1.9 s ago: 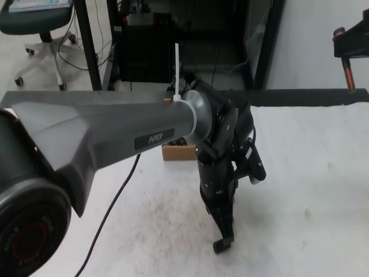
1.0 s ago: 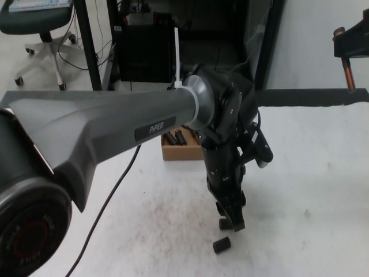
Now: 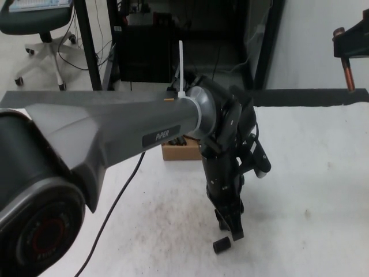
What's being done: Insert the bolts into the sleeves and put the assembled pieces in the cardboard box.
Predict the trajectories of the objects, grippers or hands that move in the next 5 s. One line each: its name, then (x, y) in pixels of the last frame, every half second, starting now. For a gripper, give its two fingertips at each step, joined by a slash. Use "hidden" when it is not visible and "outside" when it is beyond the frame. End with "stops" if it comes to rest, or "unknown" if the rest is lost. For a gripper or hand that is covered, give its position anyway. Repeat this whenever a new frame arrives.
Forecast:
black sleeve: (227, 224) hidden hidden hidden (211, 207) hidden (171, 67) (157, 89) (154, 77) (152, 59) (148, 49)
rusty bolt: (345, 59) (345, 61) (345, 62) (345, 62) (343, 60) (339, 20) hidden (186, 2) (165, 6) (148, 11) (145, 15)
left gripper: (223, 216)/(228, 230) (223, 217)/(227, 230) (223, 219)/(226, 230) (218, 216)/(222, 226) (208, 203)/(213, 212) (216, 102)/(225, 110) (177, 63)/(190, 68) (151, 88)/(166, 94) (147, 77)/(165, 83) (145, 59)/(164, 64) (141, 50)/(158, 53)
right gripper: (335, 44)/(342, 39) (335, 45)/(342, 40) (335, 46)/(342, 41) (335, 46)/(342, 42) (333, 44)/(340, 39) outside outside outside outside (142, 0)/(152, 0) (139, 0)/(149, 0)

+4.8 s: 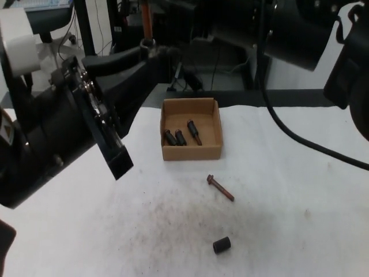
black sleeve: (149, 50) (146, 48) (143, 47) (140, 43) (134, 36) hidden hidden (117, 14) (128, 50) (142, 107) (183, 95)
rusty bolt: (146, 16) (145, 13) (143, 14) (137, 24) (132, 22) hidden hidden (122, 32) (131, 65) (142, 117) (182, 103)
left gripper: (142, 50)/(160, 54) (139, 49)/(157, 52) (136, 48)/(154, 50) (133, 44)/(149, 46) (127, 36)/(143, 38) (121, 31)/(137, 32) (115, 21)/(130, 24) (110, 12)/(126, 16) (121, 49)/(136, 53) (138, 105)/(150, 110) (179, 93)/(188, 98)
right gripper: (139, 0)/(149, 0) (138, 0)/(148, 0) (135, 0)/(146, 0) (128, 2)/(139, 0) (124, 1)/(136, 0) (115, 6)/(126, 3) (109, 7)/(122, 3) (111, 3)/(125, 0) (140, 3)/(154, 1) (174, 12)/(184, 5) (264, 2)/(273, 1)

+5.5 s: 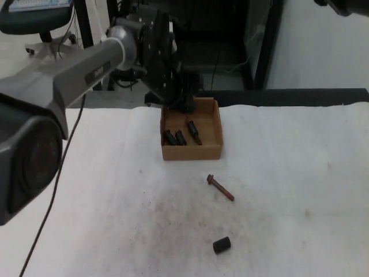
black sleeve: (190, 106) (189, 118) (186, 137) stops
rusty bolt: (188, 111) (187, 123) (188, 140) stops
left gripper: (186, 104)/(194, 108) (185, 117)/(194, 120) (174, 106)/(185, 110) (129, 115)/(137, 121) (103, 127)/(109, 133) (105, 143)/(112, 147) (105, 155)/(113, 158) (105, 163)/(113, 166) (105, 172)/(112, 175) stops
right gripper: outside (291, 2)/(296, 0) (290, 37)/(294, 28) (262, 114)/(259, 100) (239, 167)/(233, 149) (222, 181)/(217, 165) (215, 186)/(213, 172) (214, 186)/(216, 175) (213, 186)/(219, 178) (214, 184)/(220, 177) (215, 180)/(221, 175)

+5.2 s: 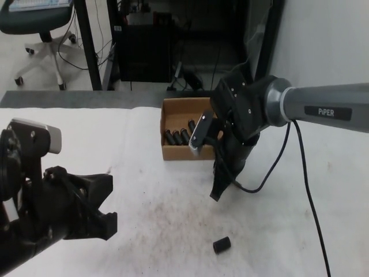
rusty bolt: hidden hidden hidden (349, 58) (348, 58) (347, 58) (347, 58) (347, 58) (347, 58) (348, 54) (333, 29)
left gripper: (105, 175)/(112, 177) (143, 190)/(151, 196) (181, 206)/(189, 214) (219, 221)/(228, 233) (219, 228)/(227, 242) (219, 235)/(227, 252) (218, 245)/(225, 262) (216, 245)/(222, 260) (214, 243)/(219, 255) (206, 190)/(212, 199) (195, 112)/(204, 119)
right gripper: (216, 179)/(221, 174) (257, 134)/(263, 129) (298, 90)/(304, 83) (338, 45)/(346, 38) (337, 45)/(345, 39) (336, 46)/(344, 39) (336, 46)/(344, 39) (336, 46)/(344, 39) (336, 46)/(344, 39) (339, 41)/(346, 34) (342, 33)/(349, 27)

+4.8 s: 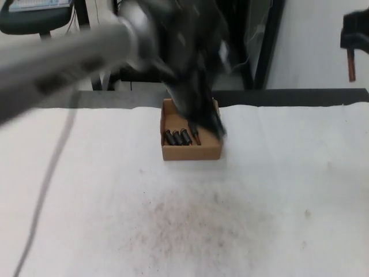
black sleeve: hidden hidden hidden hidden (167, 10) (165, 6) (163, 3) (162, 6) hidden hidden hidden
rusty bolt: (351, 48) (307, 1) hidden hidden hidden hidden hidden hidden hidden hidden hidden
left gripper: (195, 112)/(204, 119) outside outside outside (160, 10)/(177, 17) (159, 5)/(175, 10) (156, 2)/(173, 6) (155, 7)/(173, 11) (153, 5)/(170, 8) (149, 2)/(167, 4) (147, 0)/(164, 0)

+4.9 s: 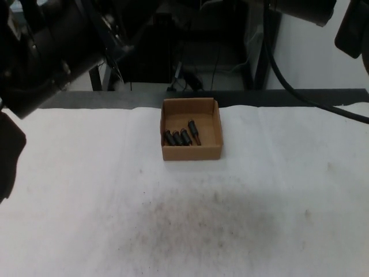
black sleeve: hidden hidden hidden hidden (160, 33) (184, 65) (186, 107) (185, 102) (177, 118) stops
rusty bolt: hidden hidden (154, 5) (154, 18) (160, 45) (184, 72) (184, 113) (184, 107) (177, 123) stops
left gripper: (147, 0)/(164, 0) (146, 0)/(163, 0) (143, 0)/(160, 0) (147, 5)/(163, 6) (154, 32)/(168, 36) (180, 62)/(190, 67) (182, 106)/(191, 110) (180, 100)/(190, 104) (177, 100)/(193, 105) outside (45, 145)/(53, 148)
right gripper: outside outside outside outside outside (270, 28)/(273, 17) (298, 35)/(300, 24) (299, 44)/(301, 33) (299, 44)/(301, 33) outside outside

